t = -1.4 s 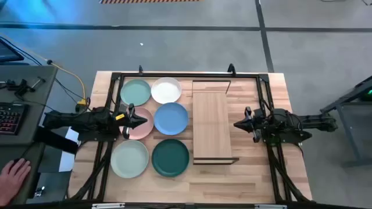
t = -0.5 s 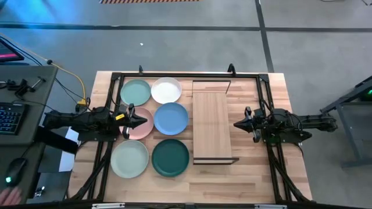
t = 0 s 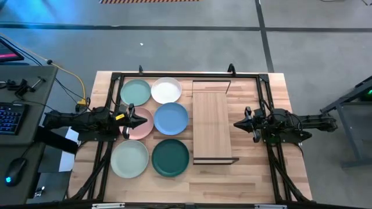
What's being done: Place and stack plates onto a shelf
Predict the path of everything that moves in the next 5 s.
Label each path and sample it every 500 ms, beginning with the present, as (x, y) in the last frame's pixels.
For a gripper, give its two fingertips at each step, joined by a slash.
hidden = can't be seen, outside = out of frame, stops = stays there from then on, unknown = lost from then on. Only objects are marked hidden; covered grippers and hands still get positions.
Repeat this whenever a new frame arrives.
robot's left gripper: (147, 121)/(147, 121) (147, 121)/(147, 121) (147, 121)/(147, 121) (147, 121)/(147, 121) (147, 121)/(147, 121) (147, 121)/(147, 121) (147, 121)/(147, 121) (147, 119)/(147, 119) (150, 102)/(150, 102) (159, 97)/(159, 97) (153, 97)/(155, 99)
robot's right gripper: (234, 125)/(234, 125) (234, 125)/(234, 125) (234, 125)/(234, 125) (234, 125)/(234, 125) (235, 124)/(235, 124) (267, 88)/(267, 88) (226, 92)/(226, 92) (221, 99)/(221, 99) (223, 96)/(223, 96) (222, 98)/(222, 98) (228, 98)/(228, 98)

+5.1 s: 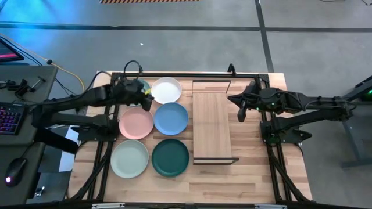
light teal plate: (135, 92) (135, 92) (135, 92) (135, 92) (135, 88) (142, 87) (164, 97) (187, 107) (203, 110) (211, 107) (213, 107)
robot's left gripper: (151, 95)/(154, 97) (143, 94)/(149, 97) (143, 100)/(148, 103) (145, 101)/(148, 103) (144, 98)/(144, 98) (144, 86)/(144, 86) (157, 117)/(157, 117) (178, 128)/(178, 128) (200, 125)/(200, 125) (206, 123)/(206, 123) (212, 121)/(212, 122)
robot's right gripper: (228, 98)/(228, 98) (221, 104)/(221, 104) (221, 104)/(221, 104) (222, 102)/(222, 102) (222, 102)/(222, 102) (222, 102)/(222, 102) (222, 100)/(222, 100) (226, 94)/(226, 94) (235, 89)/(235, 89) (234, 90)/(234, 90) (232, 91)/(232, 91)

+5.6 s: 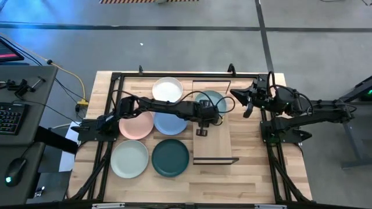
pink plate: (136, 123) (136, 123) (136, 123) (136, 123) (136, 123) (136, 123) (136, 123) (136, 123) (136, 123) (135, 118) (137, 107)
robot's left gripper: (209, 117)/(208, 121) (207, 107)/(208, 113) (187, 103)/(189, 108) (160, 99)/(160, 104) (160, 100)/(161, 105) (153, 102)/(156, 106) (143, 128)/(146, 131) (146, 133)/(149, 136) (145, 134)/(148, 137) (145, 131)/(145, 131) (145, 113)/(145, 113)
robot's right gripper: (231, 91)/(231, 91) (231, 90)/(231, 90) (230, 91)/(230, 91) (222, 96)/(222, 96) stops

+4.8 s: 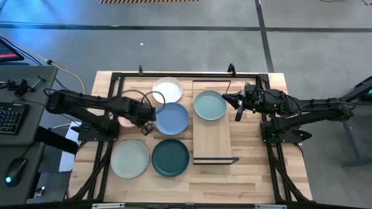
pink plate: (134, 113) (143, 99) (176, 110) (209, 120) (210, 127) (212, 134) (210, 138) stops
robot's left gripper: (143, 121)/(143, 121) (150, 111)/(150, 111) (179, 121)/(179, 121) (199, 136)/(199, 136) (204, 144)/(204, 144) (203, 148)/(203, 149) (206, 149)/(205, 151) (202, 121)/(202, 127) (186, 118)/(188, 122) (176, 113)/(177, 117) (154, 88)/(158, 89)
robot's right gripper: (223, 96)/(223, 96) (223, 94)/(223, 94) (223, 94)/(223, 94) (232, 90)/(232, 90) (236, 89)/(236, 89) (232, 92)/(232, 92) (232, 93)/(232, 93) (232, 94)/(232, 94) (230, 102)/(230, 102) (230, 101)/(230, 101) (228, 97)/(228, 97)

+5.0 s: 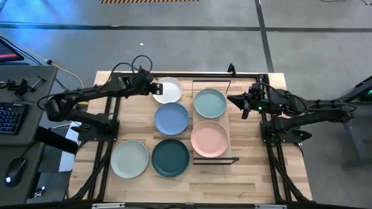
white plate: (167, 91) (167, 91) (167, 89) (165, 84) (172, 103) (192, 116) (206, 110) (211, 105) stops
blue plate: (171, 118) (171, 118) (171, 120) (170, 129) stops
dark green plate: (170, 158) (170, 158) (170, 159) (171, 167) stops
robot's left gripper: (154, 88)/(158, 89) (153, 97)/(157, 96) (154, 99)/(155, 99) (150, 86)/(150, 86) (157, 99)/(157, 99) (177, 115)/(177, 115) (194, 108)/(194, 108) (196, 104)/(196, 104) (197, 101)/(198, 101) stops

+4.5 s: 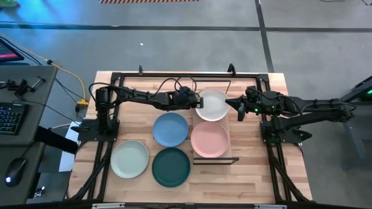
robot's left gripper: (196, 101)/(197, 101) (198, 100)/(198, 100) (198, 100)/(198, 100) (198, 100)/(199, 100) (199, 93)/(202, 93) (196, 101)/(198, 104) (181, 102)/(182, 104) stops
robot's right gripper: (226, 101)/(226, 101) (226, 101)/(226, 101) (225, 102)/(225, 102) (222, 104)/(222, 104) (223, 104)/(223, 103) (229, 112)/(229, 112) (231, 114)/(231, 114) (230, 104)/(230, 104) (228, 104)/(228, 104) stops

